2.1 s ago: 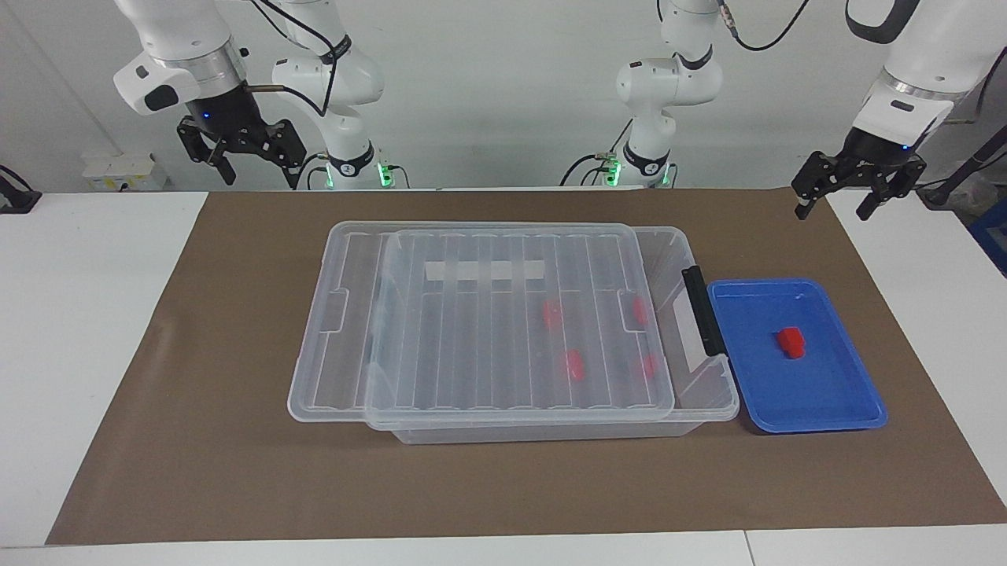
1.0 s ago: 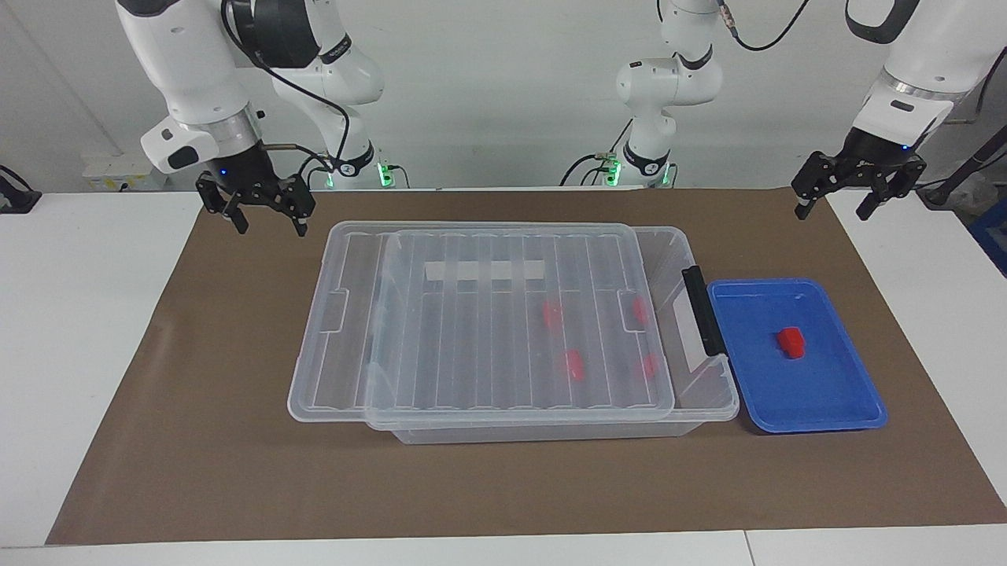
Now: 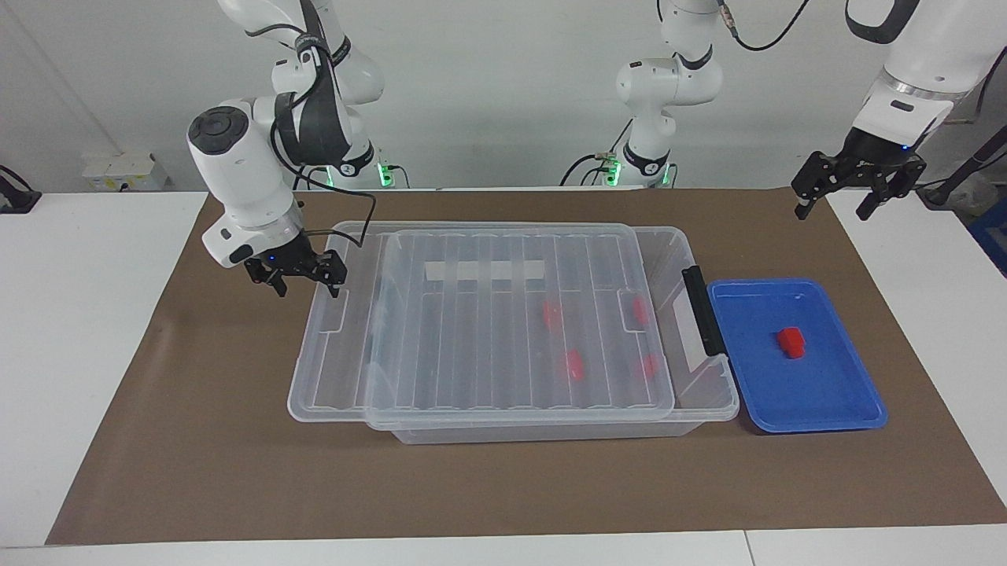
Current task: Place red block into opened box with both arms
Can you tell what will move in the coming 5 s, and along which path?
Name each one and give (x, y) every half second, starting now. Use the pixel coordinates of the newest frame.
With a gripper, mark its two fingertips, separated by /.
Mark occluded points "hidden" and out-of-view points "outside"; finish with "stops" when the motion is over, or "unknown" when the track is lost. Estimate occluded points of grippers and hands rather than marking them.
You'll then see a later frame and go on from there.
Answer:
clear plastic lid: (481, 318) (461, 318) (443, 319) (425, 319) (410, 319) (401, 319) stops
robot's left gripper: (804, 215)/(862, 215) (804, 215)/(862, 215) (804, 215)/(862, 215) (804, 215)/(862, 215) (799, 217)/(857, 217) (810, 244)/(865, 242) (809, 332)/(858, 330) (793, 350)/(836, 347) (781, 346)/(824, 347) (778, 345)/(814, 346) (787, 346)/(803, 346)
robot's right gripper: (286, 293)/(334, 294) (257, 296)/(307, 294) (238, 300)/(289, 296) (216, 301)/(268, 296) (204, 301)/(256, 295) (197, 304)/(249, 297) (202, 297)/(257, 293) (223, 249)/(277, 255) (217, 217)/(275, 224) (243, 212)/(300, 219) (234, 212)/(290, 220)

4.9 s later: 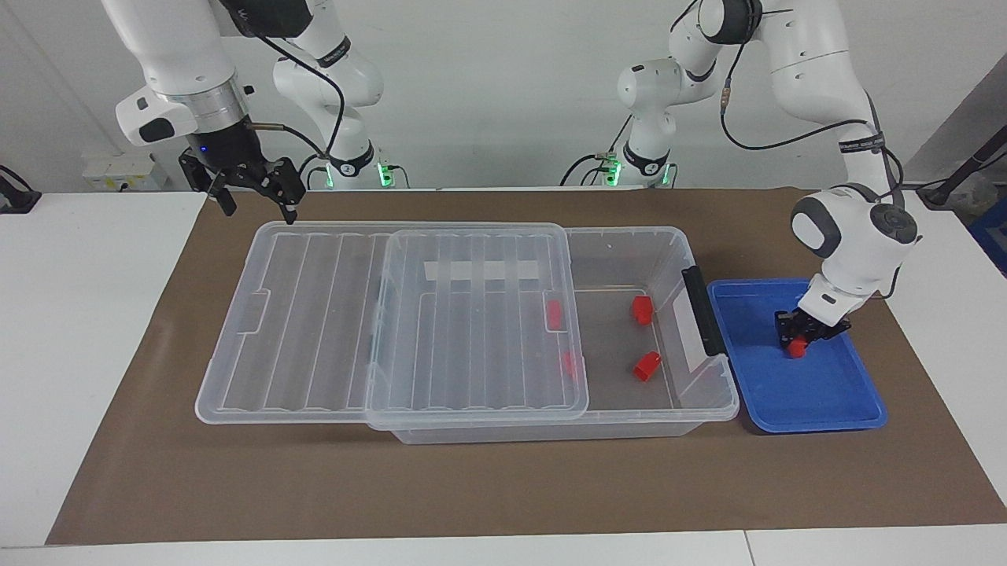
red block: (795, 341) (805, 322) (779, 291) (722, 291) (704, 297) (663, 309) (643, 332) (626, 334) (612, 337) stops
robot's left gripper: (787, 346)/(803, 346) (802, 318)/(817, 317) (771, 292)/(786, 288) (714, 294)/(728, 288) (694, 300)/(708, 293) (652, 314)/(667, 308) (633, 339)/(648, 333) (616, 341)/(630, 336) (601, 344)/(615, 340) stops
robot's right gripper: (234, 212)/(290, 220) (226, 212)/(282, 221) (223, 212)/(278, 221) (219, 212)/(274, 221) (213, 212)/(269, 222) (213, 211)/(269, 221) (215, 207)/(270, 217) (218, 208)/(274, 218) (228, 209)/(283, 217) stops

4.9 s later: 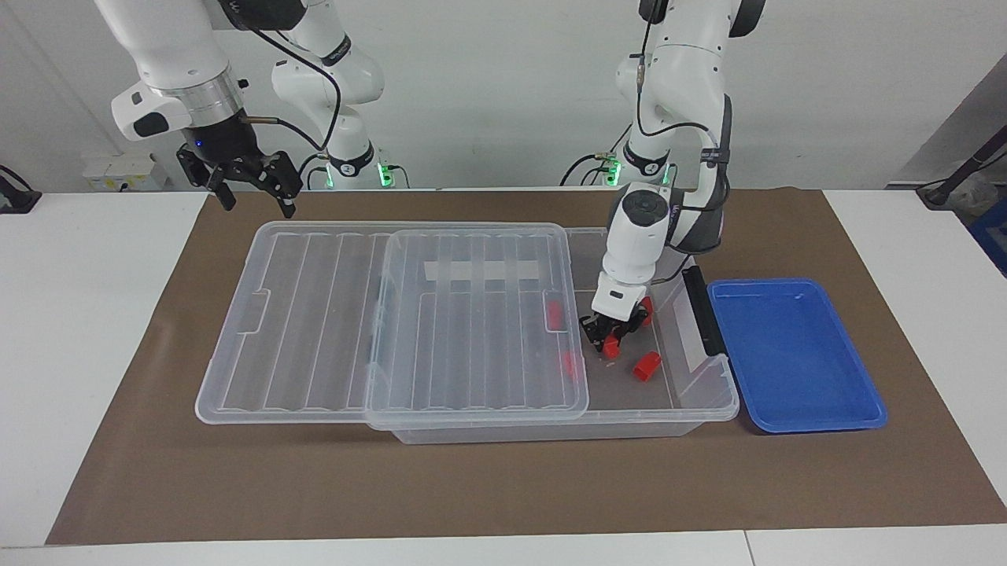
clear plastic lid: (401, 319) (401, 319) (401, 319) (401, 319) (401, 319) (401, 319) (430, 321) (473, 319) (508, 318) (523, 316) (532, 316)
robot's left gripper: (599, 350)/(613, 346) (595, 352)/(620, 345) (596, 352)/(619, 346) (612, 335)/(637, 327) (695, 293)/(726, 284) (746, 256)/(796, 245) (757, 240)/(805, 227) (775, 202)/(825, 193) (736, 209)/(789, 204) stops
robot's right gripper: (233, 207)/(289, 214) (232, 207)/(287, 214) (239, 225)/(259, 228) (207, 262)/(207, 263) (205, 300)/(205, 300) (214, 311)/(215, 312) (249, 319)/(249, 319) (295, 319)/(295, 319) (336, 314)/(336, 314) (344, 313)/(345, 313) (356, 310)/(356, 310)

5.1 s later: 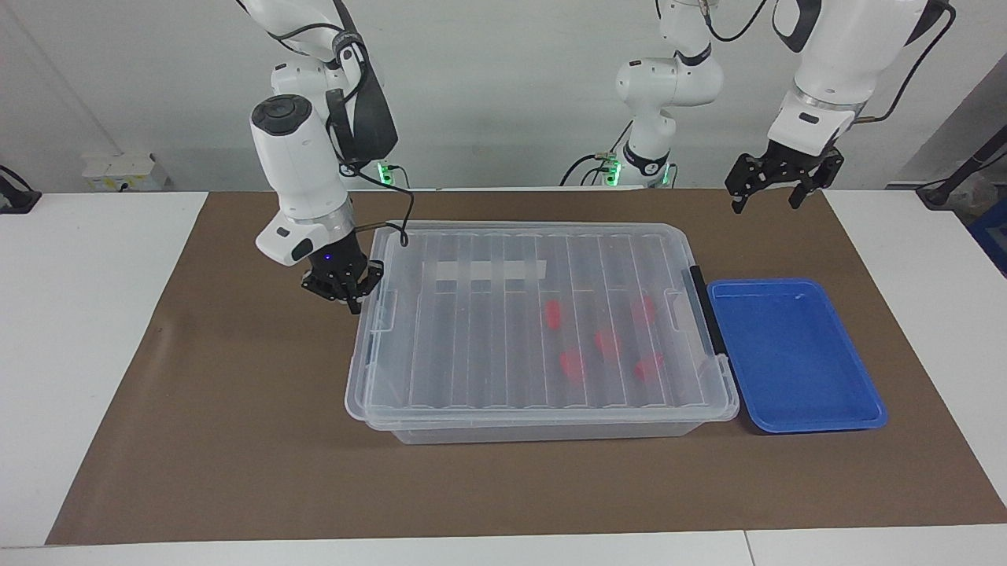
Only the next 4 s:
robot's right gripper: (356, 310)/(356, 310) (356, 310)/(357, 310) (362, 309)/(362, 309) (358, 309)/(358, 309) (315, 275)/(316, 275) (250, 236)/(291, 238) (201, 197)/(258, 204) (213, 203)/(271, 206) (217, 204)/(276, 206)

